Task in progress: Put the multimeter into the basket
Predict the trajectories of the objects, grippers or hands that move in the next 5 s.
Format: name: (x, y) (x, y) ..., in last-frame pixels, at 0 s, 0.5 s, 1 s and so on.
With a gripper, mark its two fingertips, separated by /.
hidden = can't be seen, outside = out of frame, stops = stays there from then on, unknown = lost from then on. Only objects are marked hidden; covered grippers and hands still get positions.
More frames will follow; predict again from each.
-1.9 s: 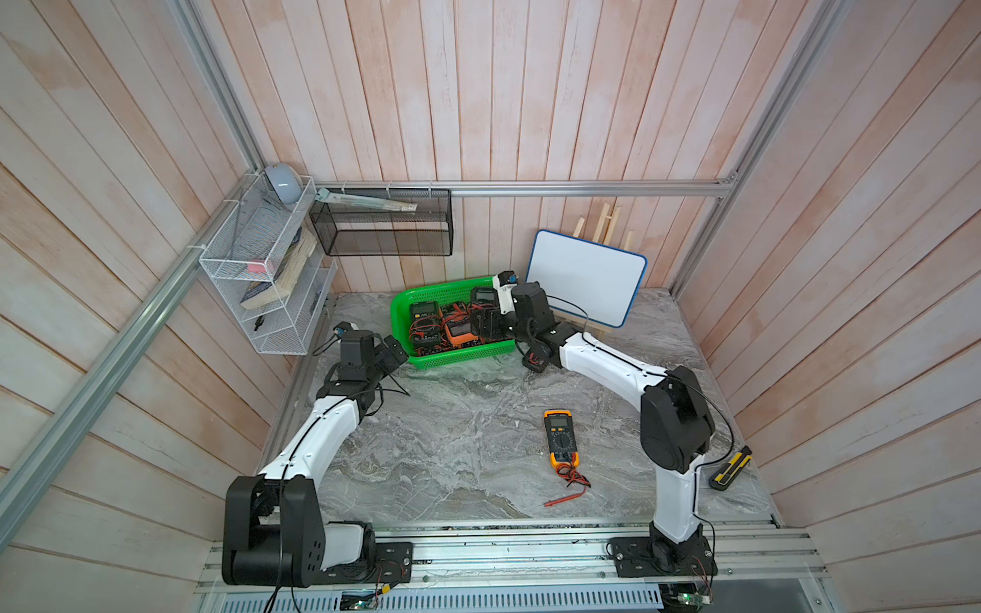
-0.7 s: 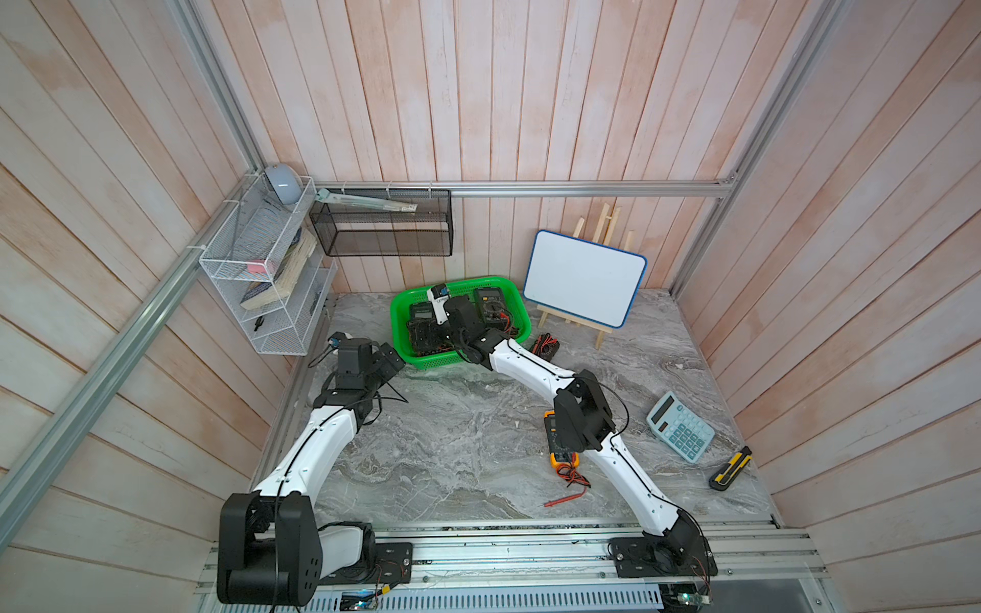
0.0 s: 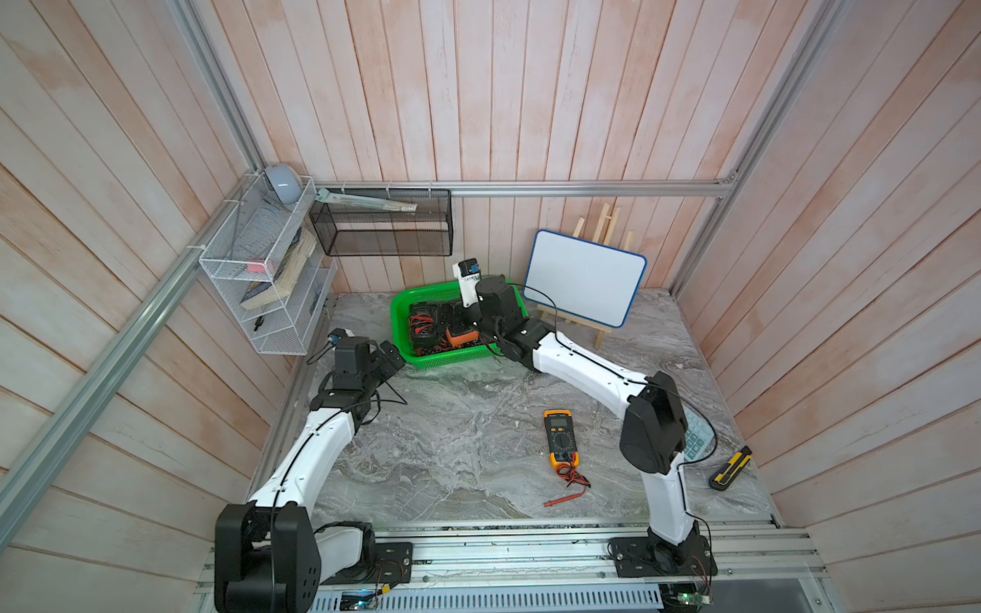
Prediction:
small black and red multimeter: (540, 354) (540, 354) (540, 354) (539, 354) (538, 354) (546, 366) (546, 357) (511, 329) (476, 312) (455, 307) (456, 314)
robot's left gripper: (367, 371)/(396, 349) (405, 371)/(439, 356) (410, 374)/(443, 360) (410, 377)/(443, 363) (410, 378)/(443, 363) (402, 375)/(435, 359) (367, 367)/(397, 345) (373, 368)/(404, 348) (378, 371)/(409, 353) (382, 375)/(412, 357) (386, 375)/(416, 358)
robot's right gripper: (427, 307)/(460, 297) (519, 342)/(550, 349) (524, 345)/(553, 356) (527, 344)/(556, 355) (528, 346)/(557, 355) (539, 362)/(561, 368) (536, 351)/(559, 358) (497, 314)/(520, 316) (457, 306)/(479, 303) (443, 307)/(466, 303) (439, 308)/(470, 303)

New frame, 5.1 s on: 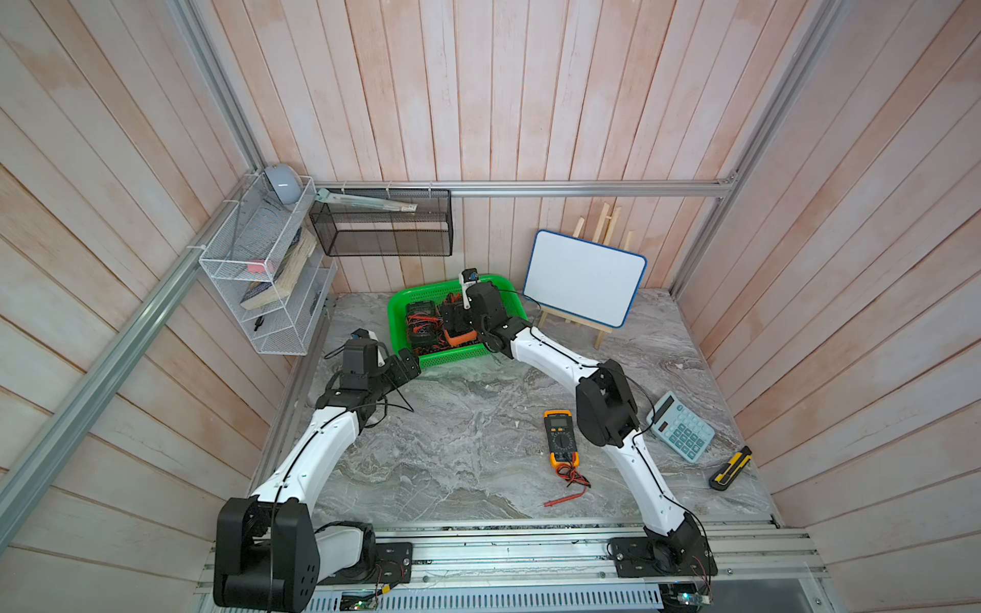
yellow multimeter with red leads: (561, 438) (561, 438) (561, 438) (561, 438) (561, 438) (560, 434) (545, 371) (532, 282) (511, 255) (493, 275) (481, 295)
robot's left gripper: (387, 375)/(417, 358) (402, 372)/(433, 358) (445, 389)/(479, 381) (458, 394)/(491, 387) (459, 394)/(492, 387) (458, 392)/(491, 384) (424, 369)/(456, 356) (413, 367)/(445, 352) stops
robot's right gripper: (440, 308)/(471, 302) (475, 313)/(510, 307) (527, 386)/(562, 384) (543, 427)/(579, 425) (545, 444)/(580, 441) (550, 447)/(575, 445) (532, 377)/(556, 377) (515, 285)/(535, 291) (495, 255)/(515, 259) (479, 281)/(500, 281) (471, 294)/(495, 292)

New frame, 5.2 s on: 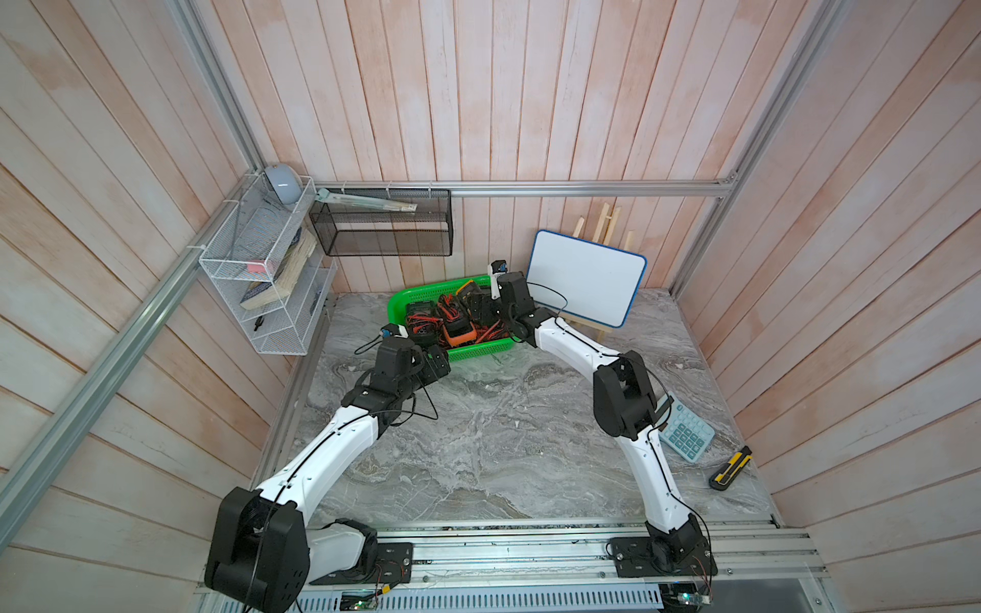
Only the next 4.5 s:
robot's left gripper: (414, 369)/(446, 353) (413, 367)/(445, 351) (400, 340)/(436, 327) (386, 343)/(426, 339) (369, 351)/(408, 346) (365, 352)/(404, 347) (351, 362)/(391, 355) (354, 380)/(393, 374) (355, 371)/(392, 368) (355, 371)/(393, 368)
robot's right gripper: (467, 299)/(494, 297) (467, 301)/(497, 298) (510, 286)/(544, 284) (605, 331)/(640, 341) (650, 360)/(687, 379) (655, 371)/(693, 389) (643, 365)/(681, 377) stops

